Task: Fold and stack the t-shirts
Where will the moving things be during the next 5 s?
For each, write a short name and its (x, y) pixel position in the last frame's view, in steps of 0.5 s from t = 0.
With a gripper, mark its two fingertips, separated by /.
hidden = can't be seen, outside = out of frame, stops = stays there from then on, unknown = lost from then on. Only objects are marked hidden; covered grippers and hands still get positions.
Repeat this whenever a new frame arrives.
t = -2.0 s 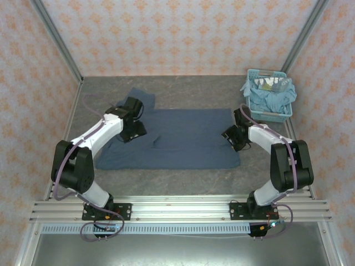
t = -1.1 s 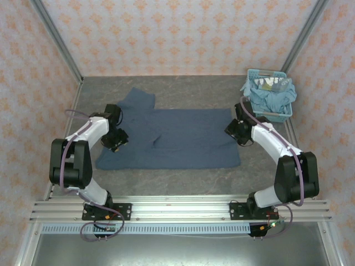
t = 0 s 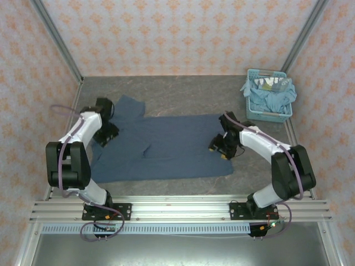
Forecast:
dark blue t-shirt: (156, 146) (156, 146) (156, 146) (156, 146) (156, 146) (157, 145) (157, 145) (157, 145) (164, 139) (166, 139) (168, 144)
robot's left gripper: (105, 144)/(112, 139) (114, 99)/(122, 94) (116, 99)/(125, 94) (119, 98)/(126, 94) (122, 99)/(122, 99) (133, 93)/(133, 93) (134, 93)/(134, 93) (132, 93)/(132, 93) (133, 87)/(133, 87) (132, 93)/(132, 93) (121, 113)/(121, 113)
robot's right gripper: (212, 150)/(221, 156) (209, 97)/(217, 104) (208, 94)/(217, 101) (209, 99)/(217, 106) (211, 100)/(219, 107) (220, 105)/(227, 110) (217, 111)/(223, 114) (221, 114)/(221, 114) (228, 105)/(228, 105) (229, 109)/(229, 109) (233, 115)/(233, 115)

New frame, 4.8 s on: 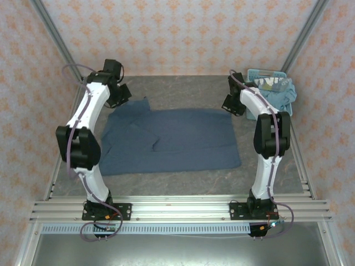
dark blue t-shirt: (167, 140) (170, 149) (170, 150) (170, 152) (170, 153) stops
robot's left gripper: (124, 101)/(124, 101) (117, 134)/(117, 134) (115, 147)/(115, 147) (107, 150)/(107, 150) (110, 163)/(110, 163) (113, 162)/(113, 162) (116, 166)/(116, 166) (121, 169)/(121, 169) (118, 166)/(118, 166) (112, 151)/(112, 151) (109, 146)/(109, 146)
robot's right gripper: (231, 111)/(231, 111) (236, 128)/(236, 128) (238, 133)/(238, 133) (241, 134)/(241, 134) (241, 147)/(241, 147) (242, 147)/(242, 147) (241, 144)/(247, 146) (236, 139)/(244, 143) (227, 141)/(235, 145) stops

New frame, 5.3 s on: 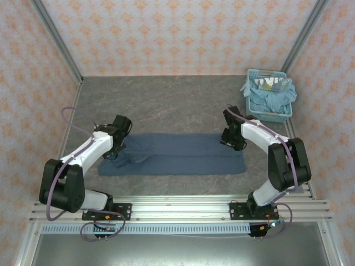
dark blue t-shirt: (172, 155) (172, 155) (171, 154) (170, 154) (170, 154) (180, 145) (184, 129) stops
robot's left gripper: (108, 150)/(109, 150) (113, 153)/(118, 149) (114, 162)/(115, 161) (111, 152)/(111, 151) (133, 156)/(134, 156) (140, 135)/(140, 135) (170, 95)/(171, 94) (165, 86)/(171, 81) (159, 159)/(168, 155) (166, 180)/(174, 175) (171, 178)/(171, 178)
robot's right gripper: (225, 143)/(233, 146) (225, 143)/(233, 146) (225, 143)/(232, 146) (225, 143)/(233, 146) (223, 139)/(229, 141) (227, 146)/(232, 148) (203, 161)/(207, 165) (194, 151)/(200, 158) (206, 144)/(215, 150) (208, 168)/(218, 172) (206, 173)/(215, 176)

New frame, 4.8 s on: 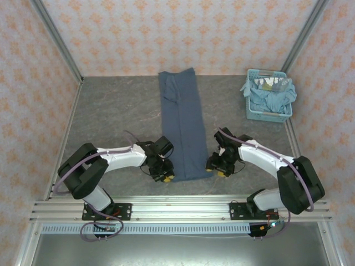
dark blue t-shirt: (185, 127) (184, 127) (178, 135) (177, 127) (177, 116) (177, 114) (177, 112) (177, 112) (177, 112) (177, 112) (176, 105)
robot's left gripper: (170, 179)/(172, 178) (171, 178)/(171, 178) (163, 188)/(163, 188) (161, 168)/(161, 168) (159, 137)/(159, 137) (160, 116)/(160, 116) (161, 112)/(161, 112) (151, 115)/(158, 109) (157, 150)/(163, 143) (158, 149)/(162, 144) (163, 134)/(163, 134)
robot's right gripper: (209, 170)/(218, 174) (208, 175)/(212, 177) (204, 181)/(204, 181) (201, 163)/(201, 163) (197, 128)/(197, 128) (197, 114)/(197, 114) (193, 109)/(193, 109) (195, 104)/(204, 108) (200, 135)/(209, 141) (195, 139)/(202, 144) (194, 132)/(194, 132)

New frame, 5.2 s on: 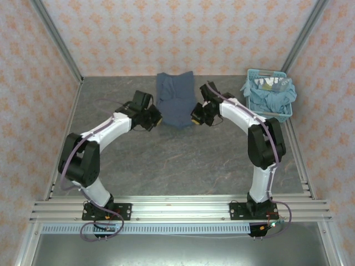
dark blue t-shirt: (176, 100) (175, 106) (175, 141) (175, 130) (176, 127) (176, 122) (176, 122) (176, 122) (169, 114) (125, 100) (114, 91)
robot's left gripper: (160, 119)/(160, 119) (157, 128)/(157, 128) (154, 173)/(154, 173) (155, 144)/(155, 144) (157, 110)/(157, 110) (149, 107)/(156, 98) (168, 147)/(175, 135) (180, 144)/(181, 133) (175, 129)/(175, 129) (128, 109)/(128, 109) (116, 104)/(117, 100)
robot's right gripper: (194, 121)/(194, 121) (197, 122)/(197, 122) (200, 166)/(200, 166) (196, 140)/(196, 140) (191, 110)/(191, 110) (190, 94)/(197, 101) (204, 123)/(208, 127) (205, 126)/(210, 131) (207, 128)/(211, 133) stops

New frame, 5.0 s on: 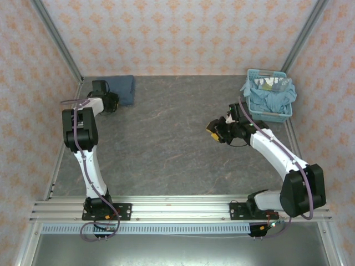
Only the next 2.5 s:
robot's left gripper: (116, 104)/(117, 100) (98, 99)/(106, 81) (81, 138)/(98, 123) (92, 142)/(111, 136) (95, 132)/(114, 126) (106, 126)/(125, 123)
robot's right gripper: (208, 129)/(212, 134) (211, 96)/(221, 110) (248, 106)/(267, 119) (249, 130)/(268, 137) (246, 123)/(264, 130) (244, 122)/(262, 128)

